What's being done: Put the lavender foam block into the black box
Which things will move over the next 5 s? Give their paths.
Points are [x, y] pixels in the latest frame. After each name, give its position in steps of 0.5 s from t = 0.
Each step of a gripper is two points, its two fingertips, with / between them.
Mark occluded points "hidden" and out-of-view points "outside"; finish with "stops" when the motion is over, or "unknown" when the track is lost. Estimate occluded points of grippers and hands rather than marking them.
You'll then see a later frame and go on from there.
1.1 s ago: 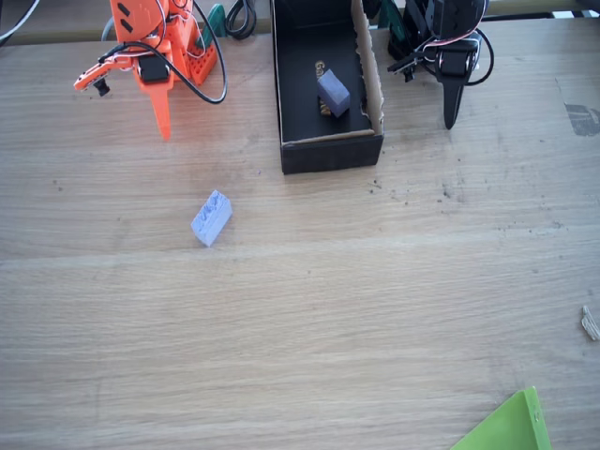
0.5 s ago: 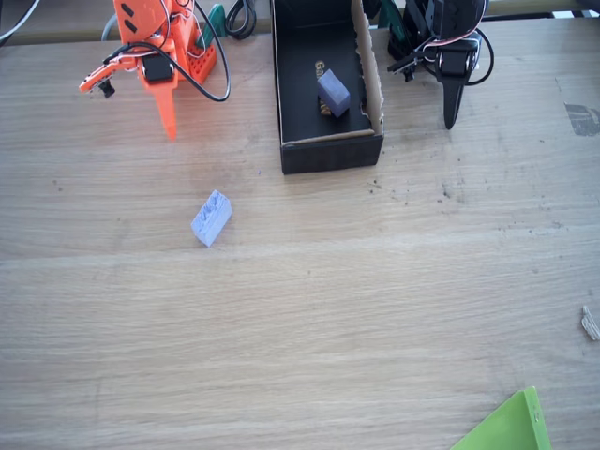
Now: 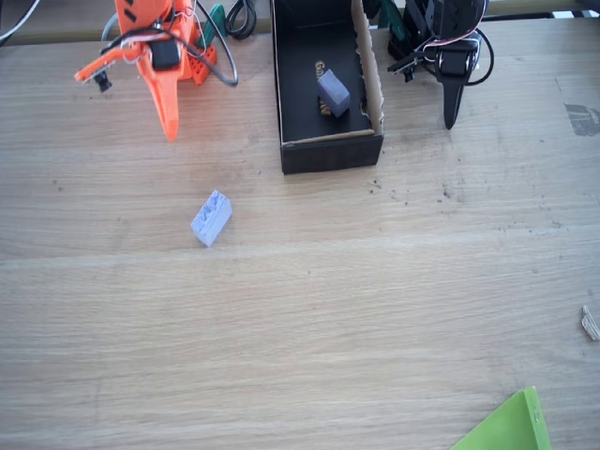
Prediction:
lavender foam block: [211, 218] [211, 218] [211, 218] [211, 218] [211, 218] [211, 218] [211, 218] [211, 218] [206, 196] [254, 119] [302, 41]
left gripper: [170, 139]/[172, 141] [171, 136]/[175, 139] [179, 145]/[196, 160] [186, 151]/[212, 175] [191, 161]/[220, 186] [197, 171]/[228, 197] [205, 197]/[235, 218] [202, 210]/[227, 224] [197, 186]/[222, 199] [244, 116]/[267, 116] [292, 47]/[312, 33]

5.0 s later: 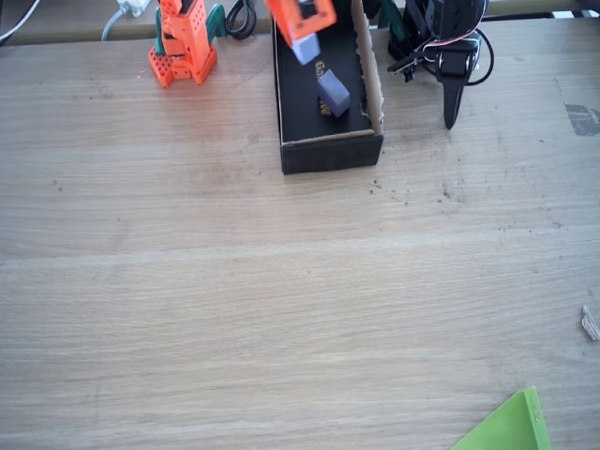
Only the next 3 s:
lavender foam block: [302, 41] [298, 67] [294, 93] [292, 114] stops
left gripper: [292, 47]/[312, 33] [235, 63]/[249, 54] [178, 78]/[186, 76] [136, 100]/[138, 102] [152, 137]/[153, 140] [165, 139]/[166, 141] [167, 138]/[168, 140]

